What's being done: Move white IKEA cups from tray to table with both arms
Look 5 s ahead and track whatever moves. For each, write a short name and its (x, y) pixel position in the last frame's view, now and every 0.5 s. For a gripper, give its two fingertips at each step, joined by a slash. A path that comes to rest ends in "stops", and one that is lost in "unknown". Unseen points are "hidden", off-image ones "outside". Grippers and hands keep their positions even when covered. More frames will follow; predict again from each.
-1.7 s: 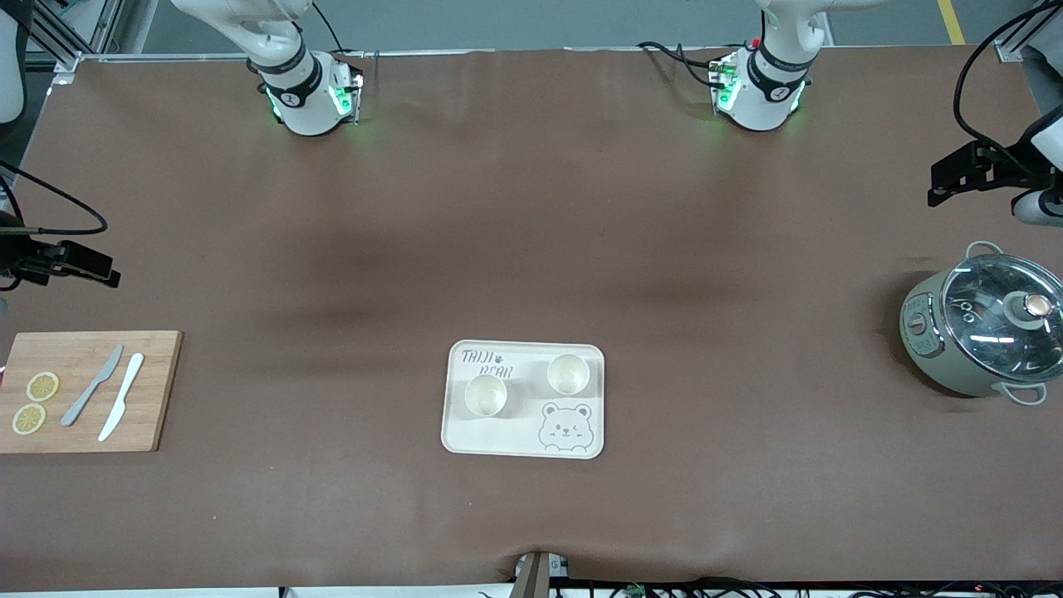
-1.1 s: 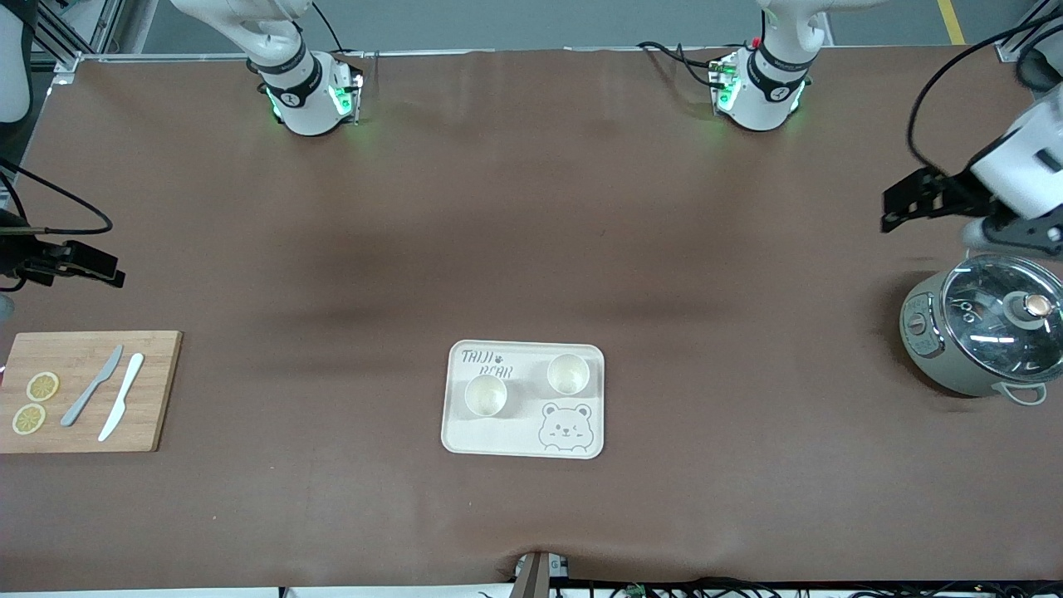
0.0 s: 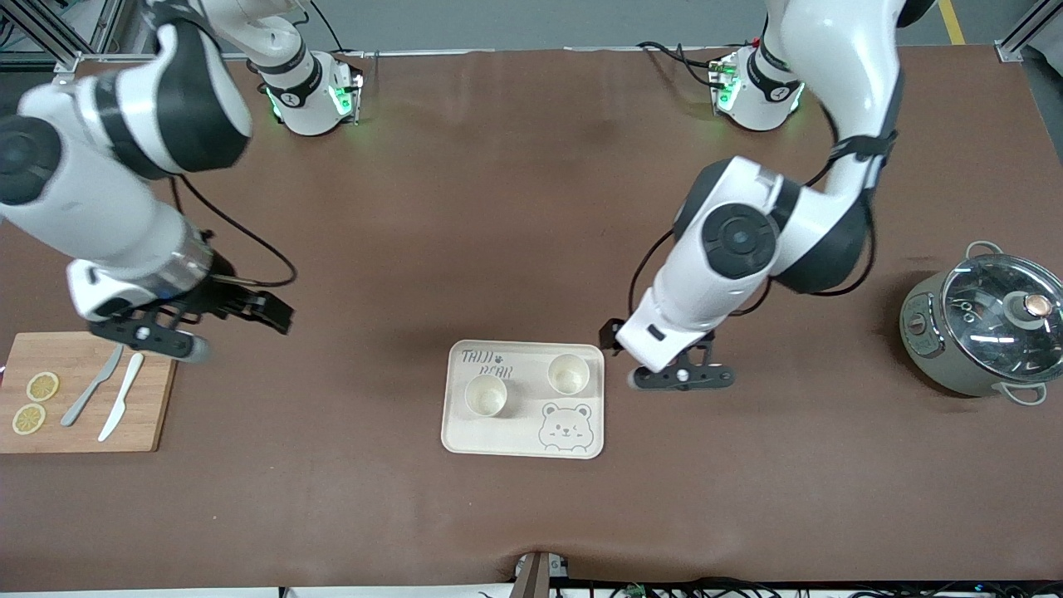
white cup: (568, 374) (568, 374) (568, 374) (568, 374) (568, 374) (568, 374) (568, 374) (568, 374) (586, 357) (666, 325) (746, 288)
robot's left gripper: (614, 351)/(670, 350) (575, 374)/(625, 375) (565, 377)/(612, 378) (558, 377)/(605, 377) (561, 380)/(607, 380) (565, 381)/(610, 381) (571, 384)/(597, 380) (580, 381)/(582, 380) (597, 363)/(598, 363) (686, 325)/(688, 325) (767, 309)/(769, 309)
robot's right gripper: (230, 314)/(285, 328) (327, 345)/(377, 362) (399, 360)/(445, 375) (418, 374)/(463, 388) (427, 380)/(471, 393) (433, 383)/(477, 395) (440, 385)/(482, 396) (445, 386)/(487, 397) (456, 394)/(480, 400) (468, 397)/(469, 398) (467, 397)/(469, 398)

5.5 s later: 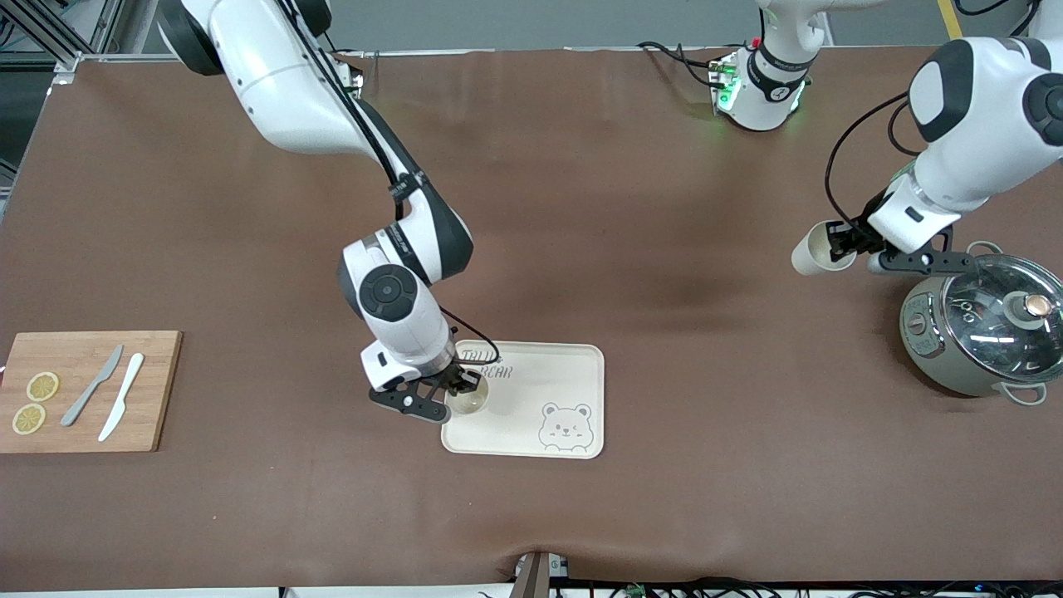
white cup: (467, 390) (384, 375) (309, 363) (279, 363) (270, 372) (266, 380) stops
white cup: (821, 249) (804, 250) (781, 262) (769, 269) stops
robot's left gripper: (832, 259)/(834, 259) (816, 263)/(818, 263) (793, 268)/(794, 268) (774, 278)/(775, 278) (772, 277)/(773, 277) (770, 282)/(771, 282) (763, 280)/(781, 283) (757, 278)/(799, 284) (765, 260)/(809, 267) (786, 248)/(834, 252) (819, 230)/(875, 234)
robot's right gripper: (454, 390)/(456, 391) (362, 379)/(364, 379) (289, 362)/(291, 362) (248, 367)/(250, 367) (245, 377)/(246, 377) (251, 386)/(253, 386) (256, 391)/(257, 391) (253, 392)/(261, 390) (235, 393)/(274, 386) (229, 395)/(274, 387) (212, 395)/(259, 385)

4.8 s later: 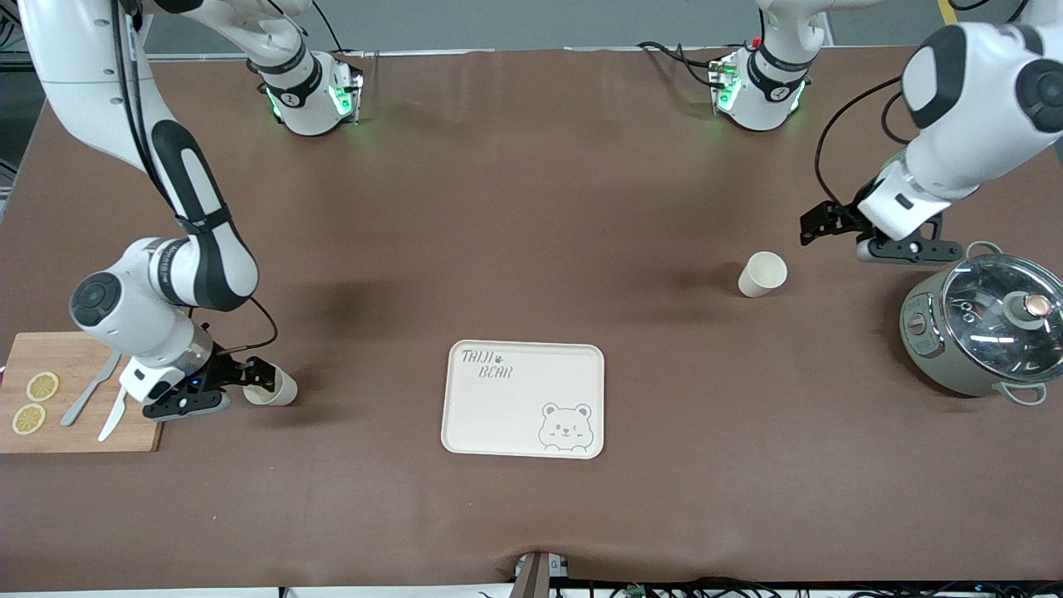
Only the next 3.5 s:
robot's left gripper: (804, 241)/(855, 244) (843, 213)/(902, 215) (894, 195)/(961, 200) (883, 198)/(952, 206) (870, 203)/(942, 211) (867, 221)/(944, 227) (860, 233)/(935, 242) (861, 233)/(936, 242)
robot's right gripper: (225, 396)/(271, 388) (184, 388)/(233, 378) (125, 357)/(183, 348) (41, 306)/(108, 300) stops

